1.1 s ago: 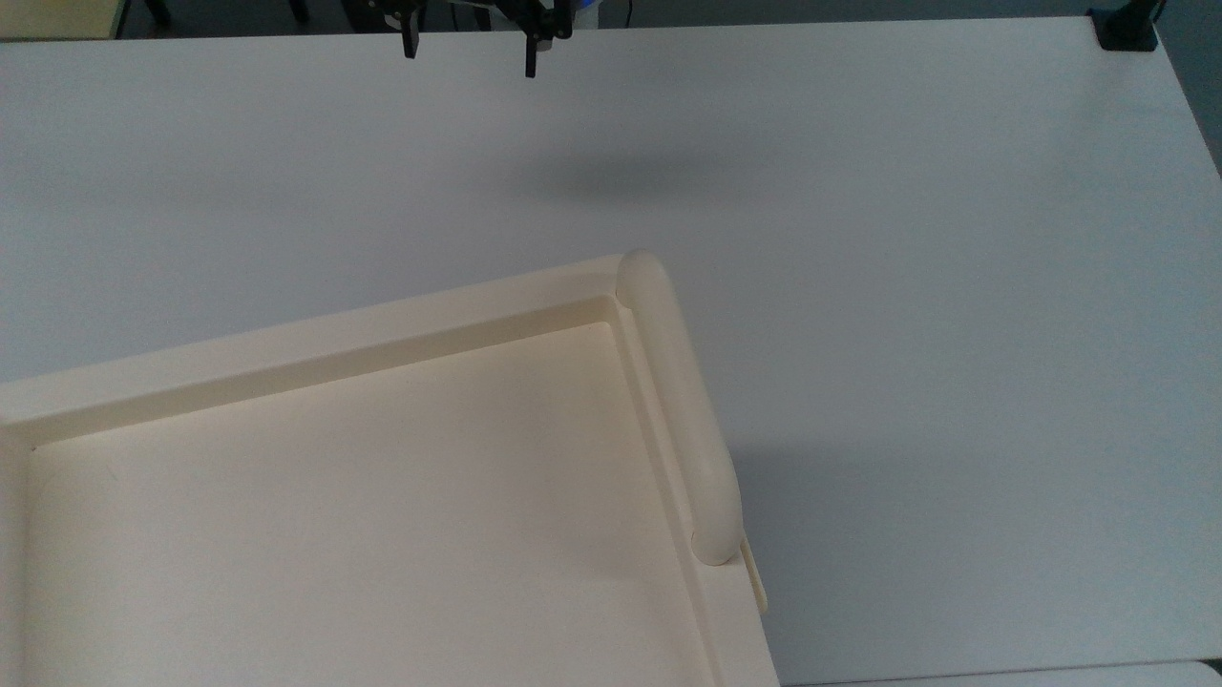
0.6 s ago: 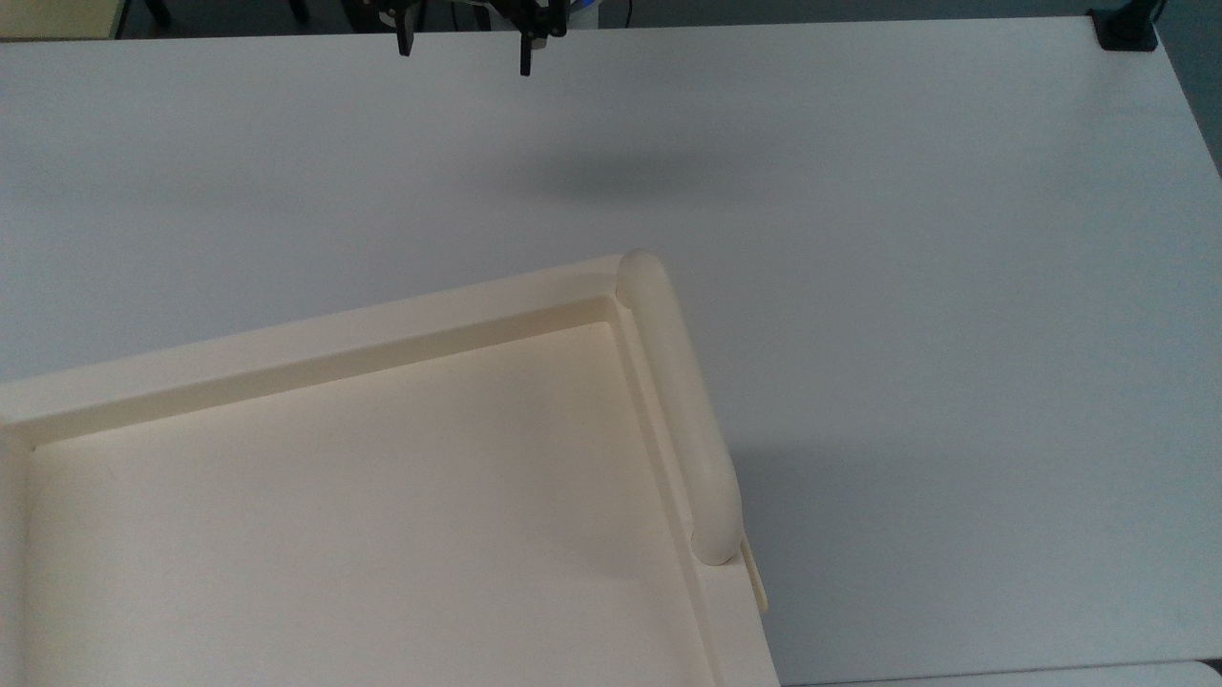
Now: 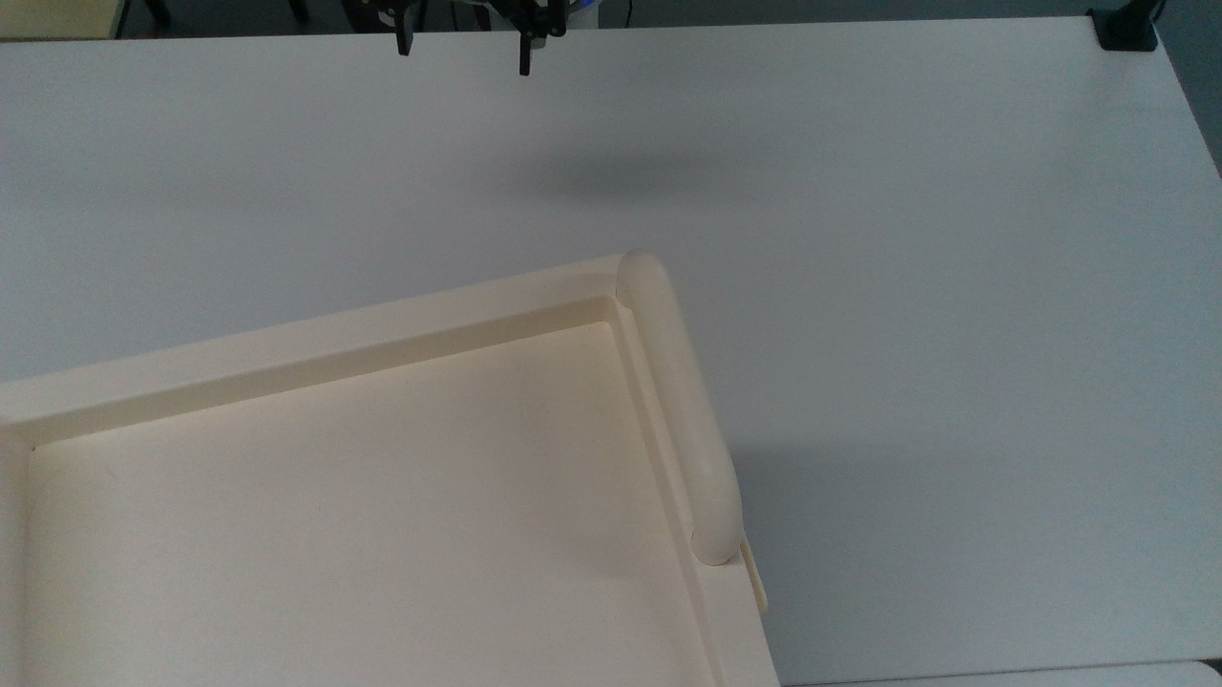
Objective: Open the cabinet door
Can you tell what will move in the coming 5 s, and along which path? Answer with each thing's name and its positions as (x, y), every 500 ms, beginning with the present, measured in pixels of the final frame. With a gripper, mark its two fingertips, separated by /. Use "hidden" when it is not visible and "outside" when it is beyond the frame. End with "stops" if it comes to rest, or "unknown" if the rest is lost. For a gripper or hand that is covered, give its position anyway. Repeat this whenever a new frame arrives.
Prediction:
gripper: (416, 51)/(525, 68) (403, 64)/(507, 63) (448, 151)/(533, 154) (467, 208)/(565, 210) (489, 305)/(579, 307) (516, 333)/(573, 333) (531, 338)/(561, 338) (532, 339)/(556, 339) (531, 334)/(553, 334) (524, 312)/(545, 312) (506, 298)/(535, 298)

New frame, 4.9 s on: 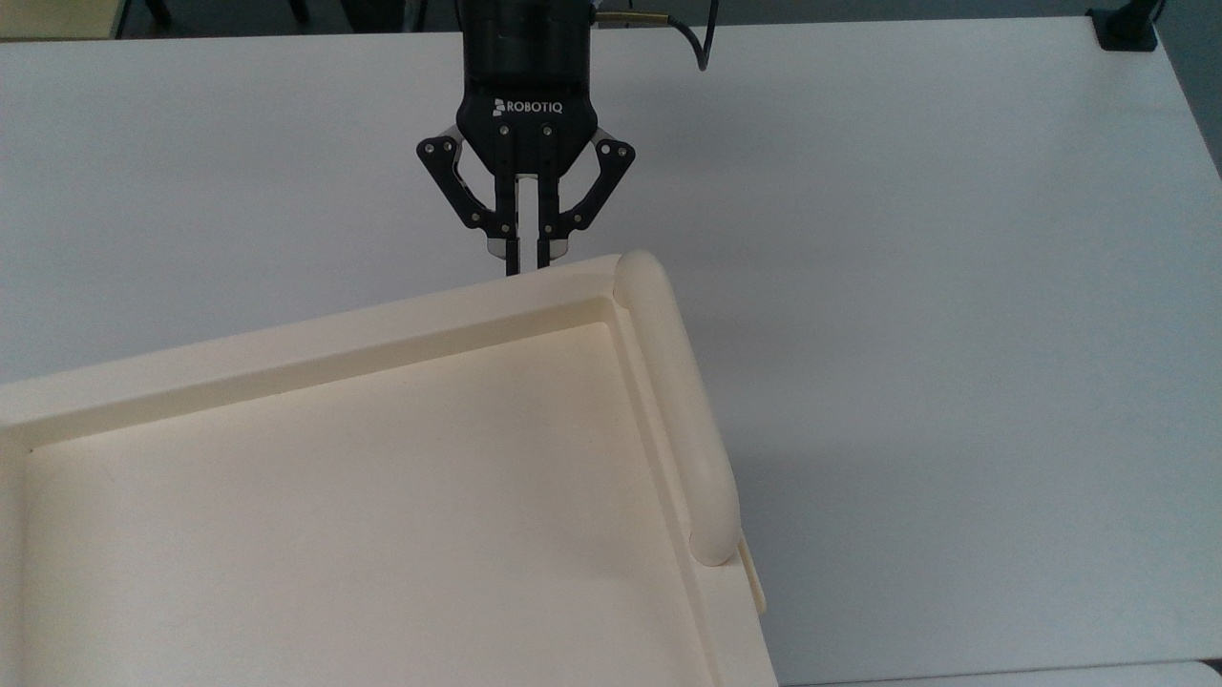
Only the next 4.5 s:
cream cabinet door: hidden (357, 351) (331, 322) (304, 298) (274, 276) (263, 267) (229, 261) (165, 253) (113, 259) (81, 267)
gripper: (516, 300)/(540, 300) (429, 270)/(520, 276) (365, 214)/(465, 229) (323, 179)/(426, 202) (290, 87)/(396, 118) (313, 81)/(413, 113) (275, 94)/(370, 135) (173, 65)/(270, 117) (218, 60)/(316, 111) (395, 41)/(500, 70)

